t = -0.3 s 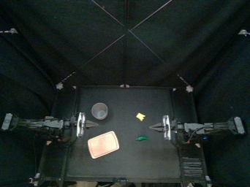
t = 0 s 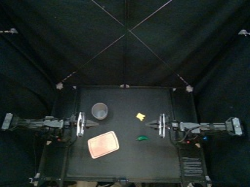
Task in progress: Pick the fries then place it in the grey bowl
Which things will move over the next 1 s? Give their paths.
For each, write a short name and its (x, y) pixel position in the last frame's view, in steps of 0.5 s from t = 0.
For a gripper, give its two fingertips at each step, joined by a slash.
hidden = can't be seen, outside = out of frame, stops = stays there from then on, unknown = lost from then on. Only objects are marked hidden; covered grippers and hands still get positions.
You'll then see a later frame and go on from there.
right gripper: (145, 124)/(145, 125) (145, 109)/(142, 116) (141, 112)/(138, 118)

